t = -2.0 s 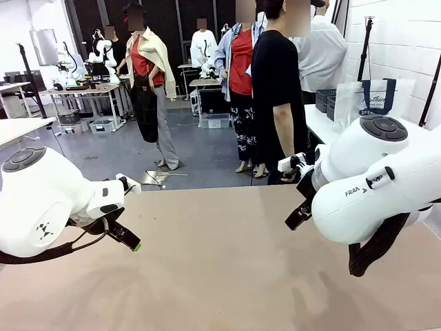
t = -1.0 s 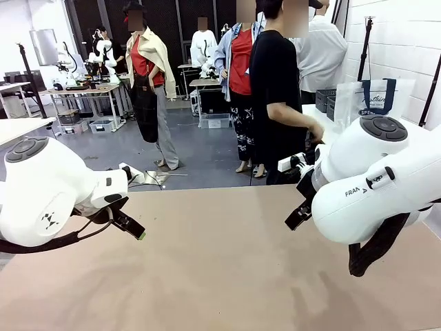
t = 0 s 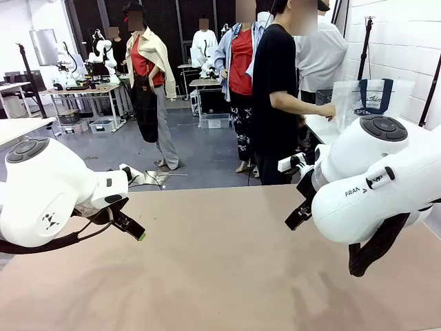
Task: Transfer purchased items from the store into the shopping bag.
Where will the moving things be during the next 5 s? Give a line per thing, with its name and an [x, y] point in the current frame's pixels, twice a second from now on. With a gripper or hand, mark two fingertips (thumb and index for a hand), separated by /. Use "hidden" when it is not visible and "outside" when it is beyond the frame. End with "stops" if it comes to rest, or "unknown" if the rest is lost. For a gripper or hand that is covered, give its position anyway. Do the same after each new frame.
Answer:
translucent shopping bag with navy handles: [370, 108] [346, 108] [316, 118] [282, 142] [248, 167] [230, 187] [223, 202] [220, 208] stops
hand on the left: [333, 108]/[333, 117] [313, 103]/[318, 109] [287, 111]/[292, 117] [259, 132]/[264, 142] [232, 154]/[236, 167] [214, 168]/[218, 183] [204, 177]/[208, 193] [198, 176]/[199, 190] [204, 166]/[201, 179] [206, 164]/[204, 177] [214, 169]/[213, 182]
hand on the right: [304, 119]/[300, 127] [318, 101]/[322, 106] outside outside [260, 186]/[262, 197] [258, 193]/[259, 205] [254, 205]/[255, 219] [259, 173]/[267, 193] [287, 171]/[292, 182] [291, 173]/[294, 182] [277, 143]/[278, 151]

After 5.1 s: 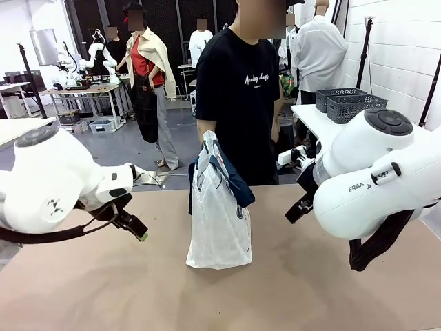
dark gray plastic basket: [356, 109] [356, 109] [356, 109] [356, 109] [356, 109] [356, 109] [354, 109] [350, 106] [346, 114] [337, 133] [322, 158]
hand on the left: [216, 170]/[216, 183] [259, 188]/[255, 197] [307, 156]/[302, 165] [317, 135]/[312, 144] [335, 110]/[333, 120] [337, 113]/[335, 120] [340, 108]/[344, 118] [332, 109]/[337, 117] [317, 113]/[323, 123] [298, 121]/[303, 136] [283, 133]/[283, 152]
hand on the right: [274, 135]/[274, 143] outside outside [320, 105]/[321, 113] outside outside outside [318, 97]/[324, 101] [314, 102]/[317, 108] [308, 112]/[308, 122] [301, 128]/[306, 139]
robot's left gripper: [143, 240]/[122, 226] [146, 204]/[124, 194] [149, 185]/[127, 174] [149, 187]/[127, 175] [152, 186]/[130, 176] [165, 166]/[143, 158] [178, 156]/[154, 150] [183, 158]/[158, 153] [194, 157]/[164, 159] [200, 164]/[170, 166] [200, 168]/[171, 169]
robot's right gripper: [312, 205]/[289, 222] [319, 188]/[296, 205] [348, 172]/[325, 191] [341, 179]/[318, 198] [330, 170]/[307, 187] [278, 138]/[256, 150] [254, 128]/[231, 137] [248, 135]/[223, 141] [237, 146]/[210, 149] [232, 145]/[205, 147] [234, 156]/[207, 158]

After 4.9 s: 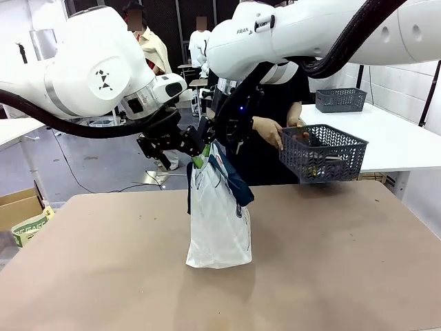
translucent shopping bag with navy handles: [219, 208] [219, 208] [219, 208] [217, 204] [212, 197] [211, 190] [217, 196] stops
dark gray plastic basket: [322, 154] [325, 176] [339, 197] [348, 214] stops
brown spiral notebook: hidden [312, 172] [324, 192] [331, 208] [333, 210] [333, 210] [330, 210] [314, 145] [311, 135] hidden hidden
black stapler: hidden [335, 170] [349, 191] [358, 208] stops
white marker pen: hidden hidden [329, 221] [336, 241] stops
yellow utility knife: hidden [309, 197] [320, 223] [327, 242] stops
small red tube: hidden hidden [349, 225] [356, 245] stops
yellow tape measure: hidden [304, 195] [314, 218] [317, 236] stops
hand on the left: [282, 130]/[283, 149] [287, 143]/[284, 163] [298, 159]/[293, 179] [300, 172]/[296, 192] [302, 172]/[295, 194] [299, 173]/[294, 194] [300, 172]/[294, 194] [295, 150]/[298, 167] [287, 144]/[293, 156] [276, 136]/[284, 145] [271, 131]/[281, 139]
hand on the right: [300, 125]/[305, 136] [307, 139]/[311, 150] [322, 152]/[322, 165] [326, 163]/[327, 178] [327, 153]/[331, 179] [337, 166]/[349, 181] [348, 210]/[367, 220] [322, 118]/[329, 126] [325, 134]/[337, 144] [324, 187]/[346, 201] [310, 215]/[333, 223]
robot's left gripper: [200, 167]/[171, 168] [201, 175]/[172, 176] [201, 179]/[174, 179] [193, 184]/[179, 184] [167, 178]/[167, 178] [158, 176]/[157, 176] [161, 187]/[160, 187] stops
robot's right gripper: [233, 154]/[206, 156] [236, 159]/[208, 161] [236, 161]/[211, 163] [232, 166]/[221, 167] [246, 160]/[246, 160] [265, 164]/[265, 164] [272, 168]/[272, 168] stops

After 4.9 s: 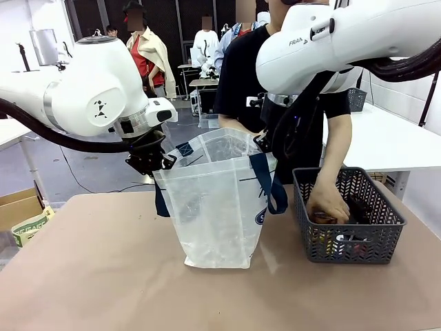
brown spiral notebook: hidden hidden hidden hidden hidden [222, 108] [219, 143] [220, 178] [222, 224] [221, 229] [220, 230]
small clear box with red label: [322, 219] [323, 215] [342, 187] [352, 159] [330, 148] [317, 141] hidden hidden [235, 118] [218, 221] [215, 246]
hand on the left: [271, 131]/[281, 139] [270, 132]/[280, 139] [270, 129]/[280, 136] [269, 129]/[279, 137] [236, 107]/[235, 116] [208, 108]/[201, 121] [197, 142]/[189, 157] [198, 158]/[188, 171] [208, 129]/[196, 146] [209, 102]/[207, 115] [253, 120]/[251, 130]
hand on the right: [309, 215]/[333, 223] [312, 214]/[331, 223] [330, 186]/[345, 196] [343, 153]/[351, 166] [329, 143]/[328, 155] [313, 136]/[310, 147] [296, 129]/[299, 139] [273, 110]/[274, 121] [235, 99]/[232, 117] [209, 122]/[222, 151] [294, 155]/[313, 169]

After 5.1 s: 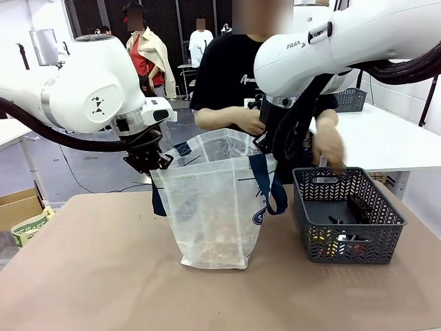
black stapler: [359, 210] [359, 210] [358, 215] [358, 215] hidden hidden hidden hidden [236, 99] [221, 123] [210, 142]
white marker pen: [340, 243] [340, 243] hidden hidden [328, 189] [322, 154] hidden hidden [208, 129] [211, 199] [214, 251]
yellow utility knife: [331, 245] [331, 245] hidden hidden [322, 200] [314, 171] hidden hidden [213, 117] hidden hidden
small red tube: [358, 247] [358, 247] [351, 241] [347, 240] [347, 239] hidden hidden hidden [229, 110] [221, 146] [217, 192]
yellow tape measure: [318, 238] [318, 238] hidden [314, 218] [313, 212] stops
hand on the left: [264, 126]/[262, 135] [325, 222]/[344, 226] [331, 232]/[350, 239] [323, 224]/[336, 228] [322, 200]/[332, 201] [324, 157]/[319, 169] [295, 148]/[291, 158] [258, 138]/[252, 151] [220, 129]/[213, 145] [209, 113]/[203, 141] [216, 98]/[214, 128]
hand on the right: [316, 162]/[336, 172] [348, 201]/[373, 214] [345, 218]/[369, 227] [346, 211]/[369, 223] [340, 227]/[356, 238] [340, 228]/[360, 238] [326, 215]/[343, 229] [282, 163]/[293, 179] [238, 112]/[242, 129] [220, 134]/[228, 146] [217, 143]/[224, 153]

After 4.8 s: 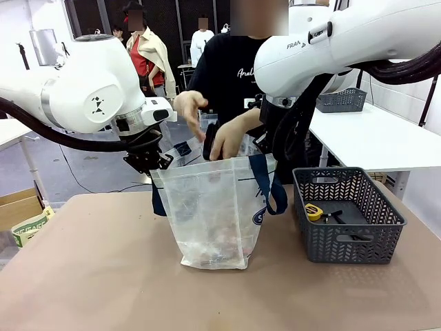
small red tube: [216, 173] [219, 220] [221, 248] stops
yellow tape measure: [313, 212] [313, 212] [313, 212] [314, 213] [315, 213] [315, 213] [315, 212] [292, 180] [264, 140] [235, 100] hidden
slim black pen: [347, 227] [347, 227] [347, 227] [347, 227] [350, 224] [357, 220] [363, 216] [354, 202] [340, 185] [327, 169] [284, 159]
hand on the left: [206, 103]/[203, 139] [230, 91]/[231, 111] [258, 113]/[264, 121] [295, 185]/[304, 188] [310, 214]/[320, 215] [310, 214]/[321, 215] [310, 214]/[322, 215] [289, 182]/[297, 184] [262, 141]/[264, 145] [235, 100]/[232, 107] [222, 113]/[216, 124]
hand on the right: [213, 159]/[225, 166] [222, 120]/[224, 132] [250, 125]/[250, 138] [305, 195]/[315, 204] [331, 220]/[346, 227] [336, 214]/[354, 220] [342, 209]/[363, 214] [339, 195]/[357, 201] [334, 178]/[347, 186] [329, 162]/[337, 171] [285, 149]/[295, 161]

